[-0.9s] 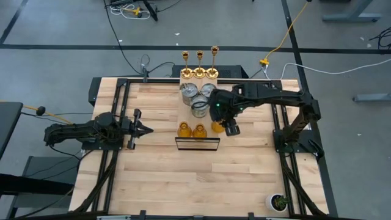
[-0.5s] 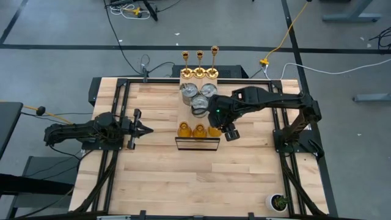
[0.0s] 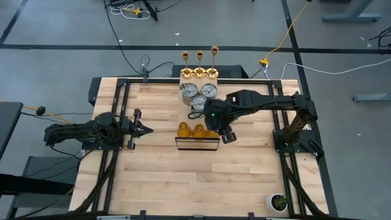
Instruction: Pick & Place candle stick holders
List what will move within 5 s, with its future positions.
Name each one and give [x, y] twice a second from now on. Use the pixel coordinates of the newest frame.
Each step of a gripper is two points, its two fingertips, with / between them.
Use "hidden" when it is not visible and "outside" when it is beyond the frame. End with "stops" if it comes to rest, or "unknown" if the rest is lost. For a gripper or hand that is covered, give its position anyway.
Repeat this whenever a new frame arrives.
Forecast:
robot's right gripper: [216, 131]/[213, 124] [215, 132]/[212, 124] [215, 133]/[212, 126] [214, 134]/[212, 126] [215, 135]/[211, 125] [215, 134]/[211, 124] [220, 128]/[217, 117] [227, 129]/[226, 120] [226, 126]/[226, 122] [227, 125]/[227, 125] [231, 126]/[231, 125]

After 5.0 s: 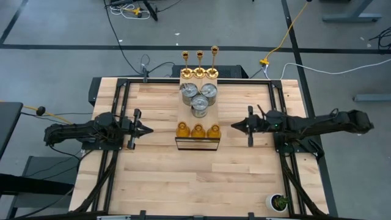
robot's right gripper: [231, 126]/[231, 125] [237, 130]/[237, 129] [241, 132]/[241, 131] [243, 131]/[243, 131] [245, 129]/[245, 129] stops

